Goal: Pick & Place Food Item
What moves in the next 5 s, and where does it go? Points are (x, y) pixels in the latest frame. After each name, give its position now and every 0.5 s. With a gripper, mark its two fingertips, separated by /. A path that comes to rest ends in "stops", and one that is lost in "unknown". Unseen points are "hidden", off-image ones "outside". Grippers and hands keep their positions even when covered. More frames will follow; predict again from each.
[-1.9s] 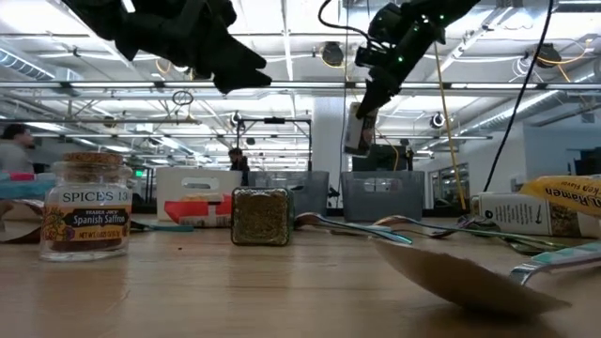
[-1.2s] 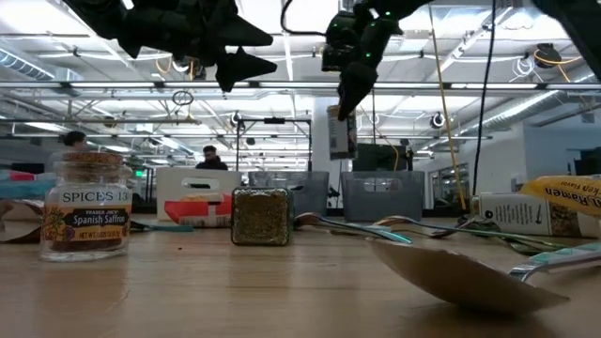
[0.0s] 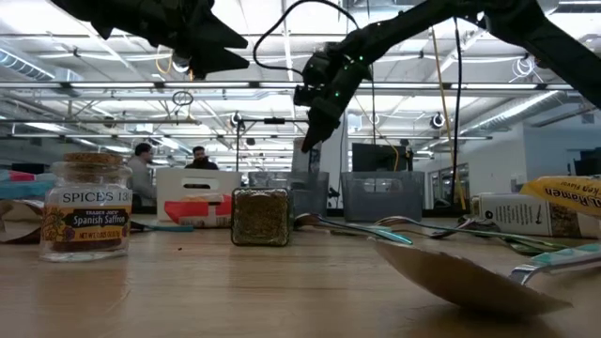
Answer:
spice bottle with white label: (304, 164) (311, 175) (313, 189) stops
robot's left gripper: (251, 65)/(248, 46) (249, 68)/(248, 51) (249, 68)/(248, 51) (249, 69)/(248, 51) (249, 69)/(248, 52) (249, 69)/(248, 52) (249, 69)/(248, 52) (255, 53)/(254, 34) (256, 45)/(257, 25) (250, 66)/(252, 45) (250, 93)/(250, 76)
robot's right gripper: (304, 149)/(306, 152) (309, 155)/(310, 158) (311, 172)/(312, 174) (311, 173)/(311, 174) (311, 173)/(312, 174) (310, 172)/(310, 173) (309, 160)/(310, 161) (303, 109)/(308, 117) (266, 92)/(275, 107) (252, 90)/(257, 111) (322, 68)/(323, 83)

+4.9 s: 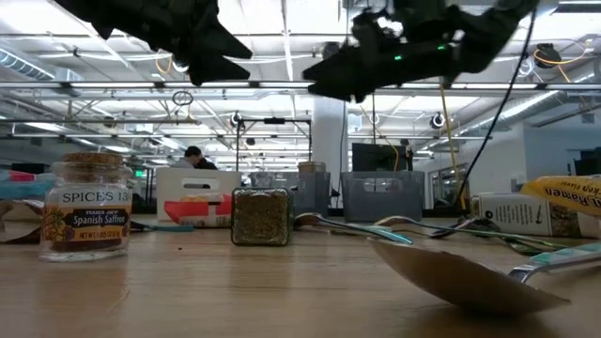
robot's left gripper: (252, 78)/(253, 59) (243, 143)/(242, 133) (237, 148)/(241, 149) (220, 177)/(221, 192) (214, 199)/(213, 225) (217, 201)/(217, 216) (217, 210)/(217, 213) (206, 212)/(206, 212) (221, 176)/(221, 176) (210, 197)/(210, 197) (205, 212)/(205, 212)
robot's right gripper: (308, 72)/(311, 86) (358, 67)/(353, 91) (368, 83)/(360, 106) (409, 101)/(406, 121) stops

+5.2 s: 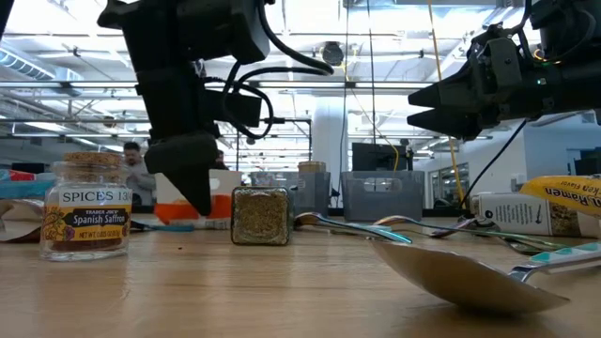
orange ramen packet: (206, 212) (206, 211) (207, 212) (214, 197) (224, 172) (235, 146) (202, 88) (200, 103) (200, 122) (200, 141) (196, 149)
robot's left gripper: (204, 212)/(204, 214) (203, 215)/(203, 223) (204, 219)/(205, 227) (198, 220)/(198, 220) (216, 166)/(216, 166) (226, 98)/(226, 98) (198, 52)/(198, 52) (195, 70)/(195, 70) (198, 86)/(198, 86) (196, 111)/(196, 111) (194, 117)/(194, 117)
robot's right gripper: (408, 101)/(407, 120) (408, 101)/(407, 120) (408, 101)/(407, 120) (408, 101)/(407, 120) (408, 102)/(407, 121) (409, 104)/(408, 122) (401, 102)/(404, 117) (397, 92)/(403, 104) stops

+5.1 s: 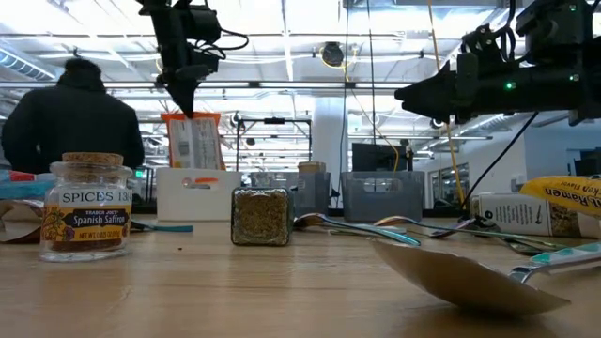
orange ramen packet: (195, 150) (193, 151) (191, 161) (190, 171) (192, 183) stops
robot's left gripper: (191, 118)/(191, 118) (189, 121)/(189, 121) (186, 141)/(186, 141) (188, 141)/(188, 141) (191, 158)/(191, 158) (194, 159)/(194, 159) (192, 158)/(195, 159) (194, 146)/(200, 149) (199, 115)/(207, 117) (205, 58)/(212, 50) (203, 25)/(199, 6)
robot's right gripper: (394, 96)/(401, 106) (394, 96)/(401, 106) (394, 96)/(401, 106) (394, 99)/(401, 108) (394, 101)/(401, 110) (393, 109)/(401, 117) (393, 108)/(400, 116) (393, 108)/(400, 116) (393, 108)/(400, 116) (393, 105)/(400, 113) (393, 92)/(400, 107)

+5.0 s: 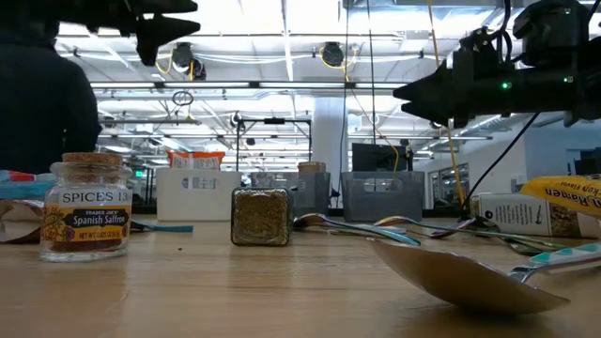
spoon with teal patterned handle: (520, 273) (520, 273) (520, 273) (520, 273) (520, 273) (520, 273) (520, 273) (515, 272) (488, 265) (423, 211) (375, 97)
robot's left gripper: (203, 25)/(199, 6) (204, 6)/outside (272, 2)/outside (270, 35)/(254, 0) (218, 15)/outside (226, 26)/outside (245, 40)/(227, 1) (247, 48)/(231, 12) (237, 42)/outside (220, 30)/outside (240, 19)/outside
robot's right gripper: (393, 92)/(400, 107) (406, 57)/(396, 95) (398, 48)/(388, 86) (403, 95)/(367, 119) (542, 171)/(425, 168) outside/(459, 193) outside/(475, 239) outside/(522, 253) outside/(566, 266) (499, 221)/(493, 221) (407, 105)/(405, 108)

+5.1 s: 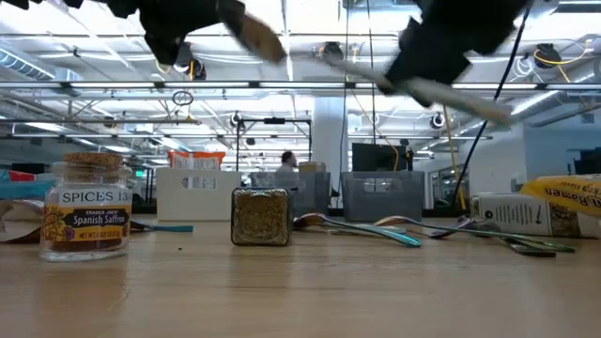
spoon with teal patterned handle: (366, 71) (355, 63) (365, 99) (371, 131) (377, 156) (383, 165) (386, 176) (386, 177) (387, 196) (388, 205) (388, 207)
robot's left gripper: (245, 7)/outside (199, 24)/(208, 13) (181, 52)/(191, 48) (173, 85)/(179, 81) (161, 103)/(161, 99) (155, 109)/(153, 107) (156, 108)/(155, 105) (169, 96)/(168, 91) stops
robot's right gripper: (383, 74)/(381, 77) (356, 75)/(357, 77) (373, 104)/(374, 104) (372, 132)/(374, 133) (376, 158)/(377, 158) (389, 166)/(390, 166) (390, 173)/(392, 173) (390, 176)/(392, 176) (388, 207)/(390, 207) (385, 211)/(386, 211) (382, 211)/(389, 211)

